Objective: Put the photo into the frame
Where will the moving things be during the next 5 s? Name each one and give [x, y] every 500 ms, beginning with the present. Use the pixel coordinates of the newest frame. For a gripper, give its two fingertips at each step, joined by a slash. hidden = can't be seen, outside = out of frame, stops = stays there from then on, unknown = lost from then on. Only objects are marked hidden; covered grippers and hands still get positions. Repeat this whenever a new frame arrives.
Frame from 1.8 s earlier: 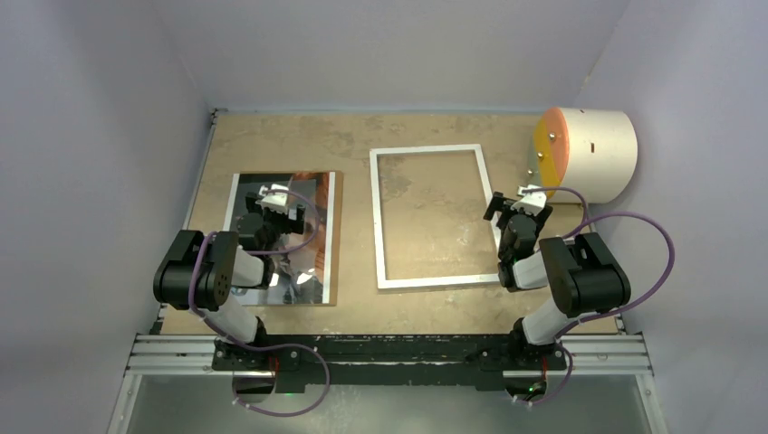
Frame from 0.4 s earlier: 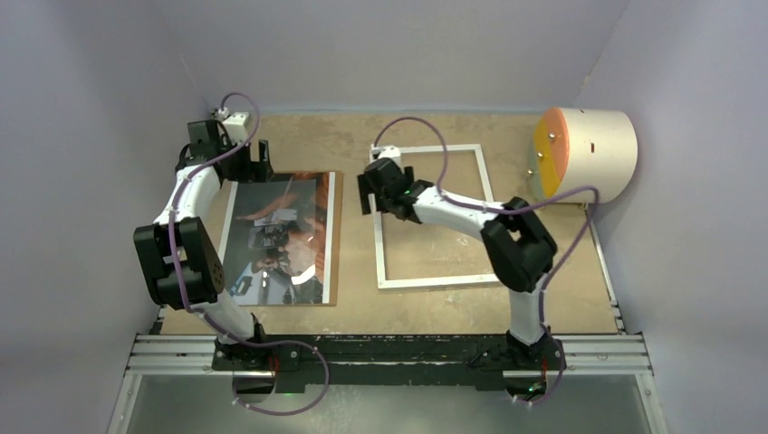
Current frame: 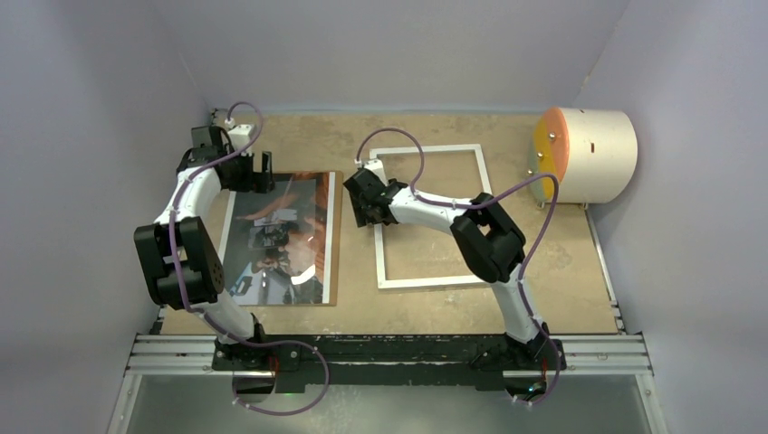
white wooden picture frame: [434, 216] [434, 216] [406, 198] [361, 188] [355, 179] [371, 176] [389, 175] [407, 178] [397, 193] [388, 205] [384, 214]
printed photo: [278, 237] [278, 237] [278, 237] [275, 237] [275, 237] [275, 237] [275, 237] [275, 237] [274, 237] [264, 240] [258, 239]
brown backing board: [283, 237] [283, 237] [283, 237] [282, 237] [282, 237] [282, 237] [282, 237] [282, 237] [280, 237] [268, 240] [263, 239]
clear plastic sheet: [278, 237] [278, 237] [278, 237] [275, 237] [275, 237] [275, 237] [275, 237] [275, 237] [274, 237] [264, 240] [258, 239]
robot's left gripper: [243, 184]/[274, 187] [247, 190]/[277, 194] [250, 191]/[280, 196] [253, 178]/[282, 184] [270, 152]/[301, 162] [312, 110]/[344, 127] [328, 114]/[360, 132] [317, 154]/[346, 173] [303, 167]/[330, 186] [287, 180]/[314, 200] [288, 186]/[313, 206]
robot's right gripper: [368, 217]/[393, 211] [374, 216]/[380, 215] [346, 194]/[353, 194] [309, 166]/[315, 168] [323, 142]/[327, 147] [346, 133]/[355, 146] [381, 133]/[393, 137] [426, 145]/[434, 146] [438, 179]/[446, 179] [439, 203]/[446, 202] [440, 222]/[446, 222]

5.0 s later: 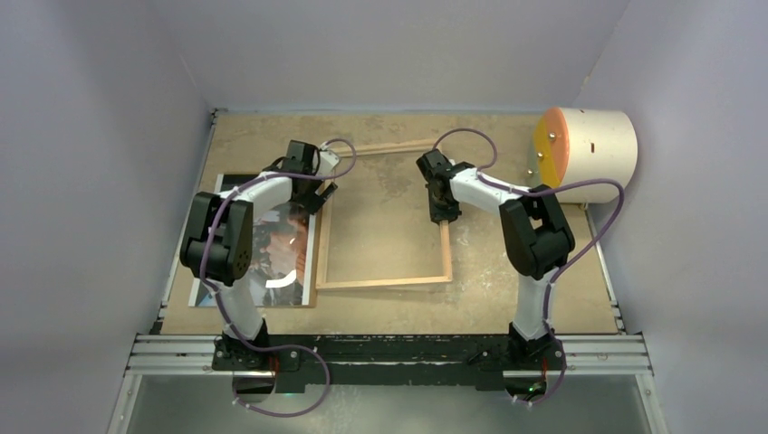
white wooden picture frame: [384, 215] [386, 219] [394, 220] [405, 220] stops
robot's left gripper: [288, 185]/[313, 206] [295, 182]/[319, 205] [303, 180]/[325, 205] [310, 177]/[331, 202] [187, 163]/[223, 178] [141, 203]/[179, 216] [164, 231]/[198, 245] [201, 219]/[233, 234] [148, 226]/[177, 240] [159, 246]/[187, 260] [186, 244]/[214, 256]
robot's right gripper: [440, 222]/[446, 221] [441, 222]/[451, 221] [447, 220]/[458, 220] [451, 214]/[473, 218] [314, 214]/[339, 210] [311, 236]/[337, 234] [311, 233]/[336, 234] [312, 230]/[336, 234] stops

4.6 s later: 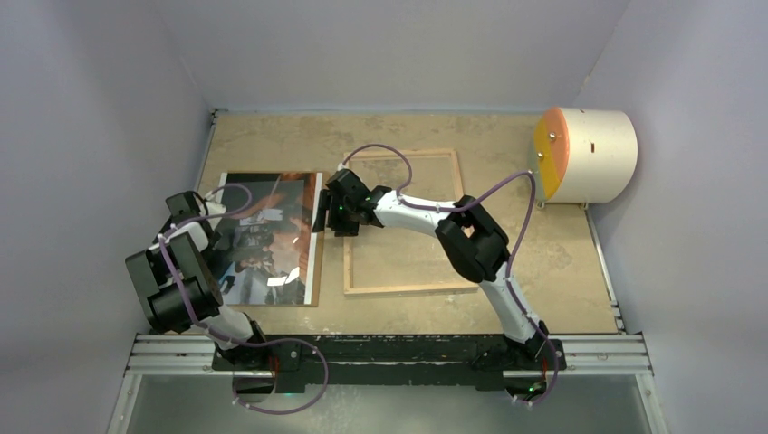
clear plastic sheet: [259, 237] [265, 236] [270, 234] [269, 233] [261, 231] [268, 228] stops
robot's left gripper: [164, 248]/[192, 262] [189, 244]/[216, 256] [158, 259]/[187, 272] [167, 254]/[195, 266] [177, 230]/[204, 241] [185, 226]/[211, 237] stops
robot's right gripper: [316, 231]/[337, 234] [320, 230]/[340, 234] [323, 231]/[343, 236] [315, 232]/[335, 237] [302, 220]/[321, 228] [323, 243]/[346, 248] [317, 286]/[339, 288] [310, 291]/[328, 296] [305, 288]/[320, 294] [295, 278]/[307, 283] [310, 275]/[313, 275]

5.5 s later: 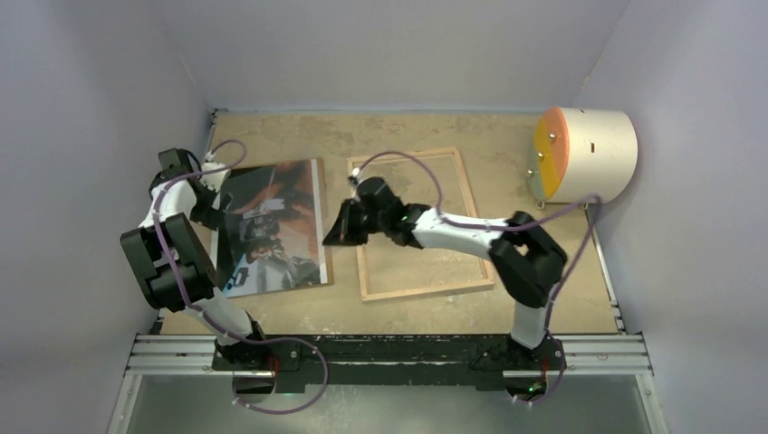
white wooden picture frame: [419, 223] [419, 223] [419, 223] [419, 223] [419, 223] [419, 223] [419, 223] [419, 223] [416, 222] [396, 218] [396, 218]
clear plastic sheet: [282, 221] [377, 215] [411, 221] [416, 223] [418, 224] [418, 223] [419, 219] [419, 219] [415, 220] [399, 220] [392, 216]
robot's left gripper: [181, 213]/[214, 227] [280, 190]/[304, 214] [314, 194]/[334, 220] [316, 202]/[337, 227] [298, 197]/[320, 222] [327, 200]/[349, 224] [334, 214]/[354, 236] [345, 214]/[365, 234] [340, 214]/[360, 234] [321, 205]/[343, 224] [290, 178]/[317, 195]
robot's right gripper: [326, 241]/[326, 241] [424, 217]/[424, 217] [458, 226]/[458, 226] [466, 233]/[466, 233] [468, 245]/[468, 245] [469, 242]/[469, 242] [473, 216]/[473, 216] [472, 220]/[472, 220] [468, 225]/[468, 225] [450, 238]/[450, 238] [435, 231]/[435, 231]

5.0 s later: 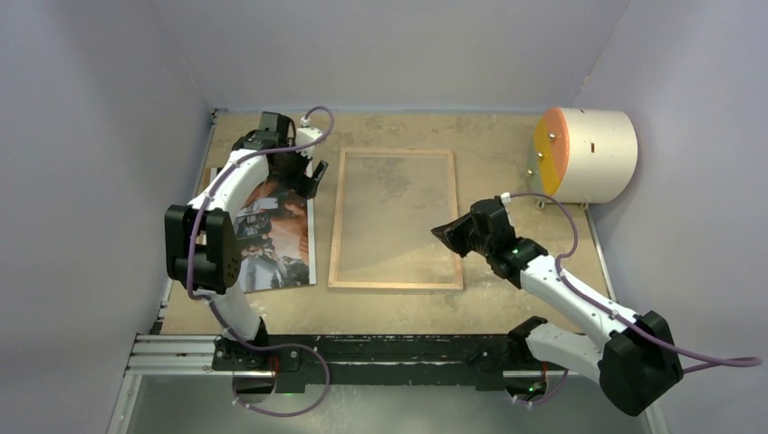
clear plastic sheet: [391, 216] [378, 224] [371, 210] [359, 207] [368, 249] [371, 249] [371, 249] [371, 248] [370, 244] [370, 242] [371, 227]
robot's left gripper: [287, 178]/[314, 195] [283, 204]/[309, 220] [277, 196]/[304, 211] [231, 175]/[264, 183] [267, 193]/[295, 207] [277, 208]/[303, 225] [277, 212]/[303, 229] stops
robot's right gripper: [433, 231]/[433, 231] [419, 251]/[419, 251] [403, 201]/[403, 201] [377, 229]/[377, 229] [408, 285]/[409, 285] [403, 271]/[435, 278] [401, 242]/[429, 249] [398, 248]/[422, 256] [390, 249]/[406, 257] [384, 239]/[390, 244] [386, 228]/[386, 228]

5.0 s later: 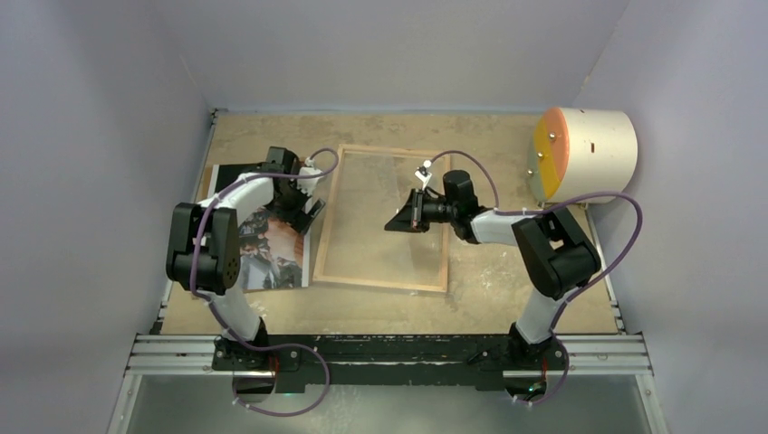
clear plastic sheet: [371, 225] [380, 219] [386, 216] [386, 216] [387, 217] [388, 218] [389, 214] [387, 208] [384, 204] [382, 200] [380, 198]
robot's left gripper: [281, 213]/[306, 232] [276, 177]/[303, 196] [282, 187]/[307, 203] [293, 189]/[316, 205] [298, 191]/[321, 208] [301, 191]/[324, 208] [309, 194]/[329, 212] [312, 196]/[330, 214] [312, 196]/[329, 212] [309, 198]/[326, 212] [289, 198]/[310, 207]
robot's right gripper: [386, 227]/[386, 227] [402, 218]/[402, 218] [417, 209]/[417, 209] [419, 208]/[419, 208] [423, 213]/[423, 213] [424, 213]/[424, 213] [420, 198]/[420, 198] [416, 195]/[416, 195] [409, 191]/[409, 191] [406, 181]/[406, 181] [405, 181]/[405, 181]

